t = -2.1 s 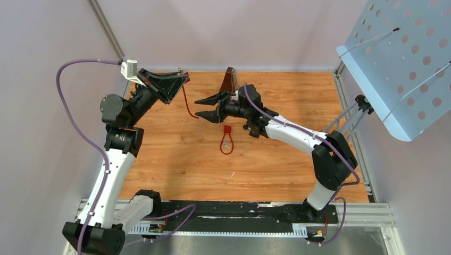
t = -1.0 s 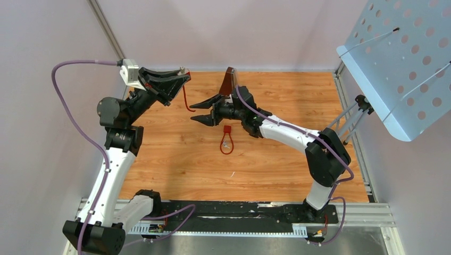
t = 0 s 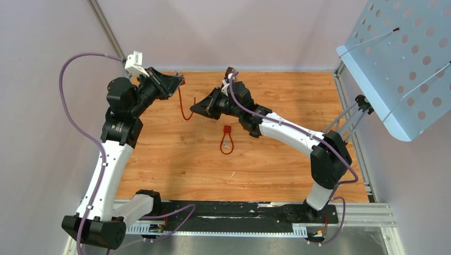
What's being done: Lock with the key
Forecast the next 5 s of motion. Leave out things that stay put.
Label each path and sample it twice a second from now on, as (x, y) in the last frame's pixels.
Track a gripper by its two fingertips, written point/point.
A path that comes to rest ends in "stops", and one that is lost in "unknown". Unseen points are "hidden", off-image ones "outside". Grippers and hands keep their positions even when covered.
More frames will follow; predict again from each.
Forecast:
red cable lock: (186, 100) (186, 104) (186, 104) (186, 107) (185, 111) (186, 116) (195, 125) (194, 128) (195, 134) (195, 139) (195, 143)
small silver keys: (177, 75) (181, 78) (183, 79) (183, 82) (184, 87) (185, 93) (194, 103) (199, 108) (207, 117) (209, 123) (208, 127)
robot's left gripper: (180, 77)/(181, 76) (184, 81)/(185, 80) (187, 82)/(188, 82) (187, 83)/(189, 83) (189, 90)/(190, 90) (189, 97)/(191, 97) (196, 107)/(197, 106) (201, 110)/(203, 110) (208, 120)/(208, 121) (208, 128)/(207, 130) (208, 132)/(207, 133)
robot's right gripper: (191, 109)/(192, 109) (190, 111)/(190, 111) (189, 110)/(190, 110) (189, 108)/(190, 108) (188, 110)/(189, 110) (188, 115)/(189, 114) (200, 123)/(201, 124) (217, 109)/(224, 111) (219, 117)/(222, 111) (217, 123)/(216, 115) (208, 126)/(206, 120)

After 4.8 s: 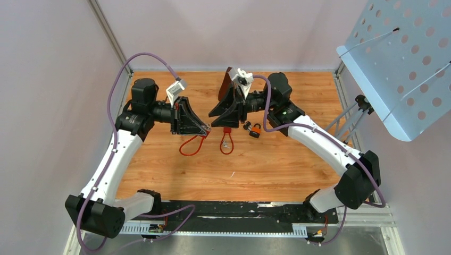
robot's left gripper: (208, 131)/(207, 132) (207, 132)/(207, 133) (207, 130)/(207, 131) (205, 123)/(206, 124) (203, 122)/(204, 124) (205, 128)/(206, 130) (206, 136)/(206, 137) (206, 136)/(206, 137) (206, 136)/(206, 138) (207, 137)/(206, 139) (205, 132)/(205, 134)
robot's right gripper: (211, 124)/(209, 116) (207, 126)/(206, 125) (206, 123)/(206, 123) (205, 117)/(207, 114) (201, 113)/(205, 109) (200, 125)/(202, 119) (211, 136)/(209, 131) (211, 137)/(206, 129) (208, 133)/(205, 125) (205, 132)/(204, 130) (203, 127)/(203, 126)

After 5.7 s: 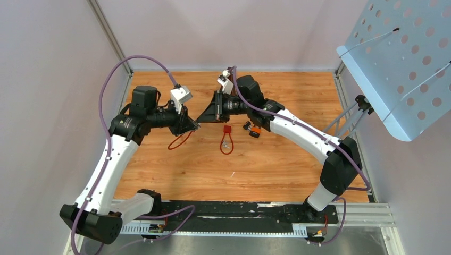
red cable lock: (183, 137) (182, 135) (183, 136) (183, 137) (184, 138) (184, 139) (183, 139) (187, 148) (192, 156) (196, 152) (198, 149)
small silver keys: (198, 125) (199, 127) (198, 126) (198, 127) (199, 128) (198, 128) (197, 128) (202, 136) (206, 144) (208, 139) (209, 134)
robot's left gripper: (196, 125)/(198, 126) (195, 127)/(196, 129) (197, 127)/(198, 130) (198, 128)/(199, 130) (198, 128)/(199, 130) (197, 128)/(198, 130) (197, 128)/(199, 130) (203, 141)/(203, 143) (206, 148)/(205, 150) (208, 140)/(208, 142) (210, 137)/(210, 139)
robot's right gripper: (198, 120)/(199, 120) (199, 112)/(206, 115) (193, 119)/(197, 119) (193, 122)/(197, 121) (195, 123)/(198, 121) (194, 125)/(199, 122) (198, 126)/(198, 125) (202, 138)/(202, 137) (208, 147)/(207, 136) (210, 133)/(212, 127) (207, 132)/(207, 131)

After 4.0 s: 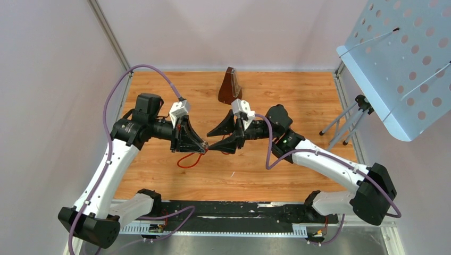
red cable lock: (192, 156) (196, 152) (198, 149) (198, 150) (197, 154) (199, 155) (201, 152) (202, 150) (202, 149) (203, 149) (204, 152)
small silver keys: (206, 144) (208, 139) (209, 134) (209, 135) (209, 137) (211, 135) (213, 132) (214, 130) (214, 129) (215, 129) (216, 132)
robot's left gripper: (206, 148)/(206, 150) (208, 140)/(208, 142) (210, 137)/(210, 139) (209, 139)/(209, 141) (210, 142)/(210, 144) (211, 141)/(212, 142) (215, 137)/(215, 137) (215, 136)/(215, 136) (215, 135)/(216, 135) (216, 134)/(216, 134) (214, 147)/(215, 147)
robot's right gripper: (208, 147)/(207, 135) (210, 133)/(212, 127) (207, 132)/(207, 131) (205, 133)/(206, 133) (211, 122)/(211, 122) (216, 118)/(221, 121) (212, 131)/(216, 133) (215, 129)/(216, 129) (212, 129)/(213, 129) (215, 127)/(215, 127) (229, 111)/(229, 111)

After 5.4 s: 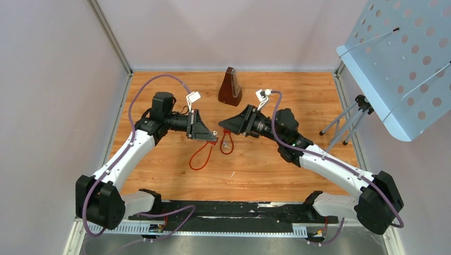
red cable lock: (204, 154) (208, 135) (204, 126) (202, 127) (200, 122) (210, 118) (215, 119) (215, 120) (214, 120) (213, 113) (207, 96)
small silver keys: (215, 133) hidden hidden hidden hidden (206, 132) (209, 140) (209, 141) (208, 139) (209, 133) (211, 121)
robot's left gripper: (215, 138)/(216, 138) (213, 117)/(213, 115) (198, 115)/(198, 112) (196, 119)/(195, 116) (196, 130)/(193, 107) (179, 127)/(183, 110) (195, 102)/(205, 114) (218, 118)/(219, 133) (216, 126)/(218, 135) (218, 123)/(218, 125) (215, 102)/(217, 104)
robot's right gripper: (219, 123)/(224, 123) (220, 136)/(226, 129) (216, 142)/(217, 121) (201, 137)/(201, 130) (198, 120)/(198, 118) (209, 108)/(210, 107) (214, 111)/(214, 111) (212, 112)/(212, 111) (211, 111)/(212, 111) (211, 115)/(213, 104) (216, 121)/(220, 109)

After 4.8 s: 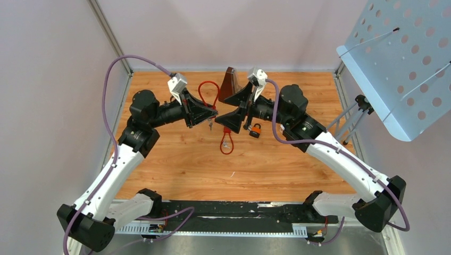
red cable lock: (209, 99) (202, 88) (201, 88) (199, 87) (194, 87) (190, 87) (190, 123) (196, 143) (199, 147) stops
small silver keys: (211, 125) (211, 114) (210, 114) (209, 118) (211, 119) (213, 120) (209, 129) hidden hidden hidden (201, 145)
robot's left gripper: (216, 109)/(217, 111) (214, 98)/(215, 99) (215, 99)/(216, 101) (214, 97)/(214, 100) (207, 91)/(209, 93) (199, 94)/(202, 94) (191, 136)/(193, 136) (196, 155)/(202, 153) (178, 155)/(192, 148) (159, 145)/(177, 137) (131, 145)/(151, 136)
robot's right gripper: (215, 119)/(223, 102) (209, 119)/(211, 107) (206, 115)/(207, 105) (205, 111)/(205, 110) (207, 125)/(207, 124) (209, 123)/(209, 123) (208, 125)/(209, 126) (197, 136)/(197, 136) (195, 139)/(196, 139) (195, 132)/(209, 132) (248, 111)/(270, 116)

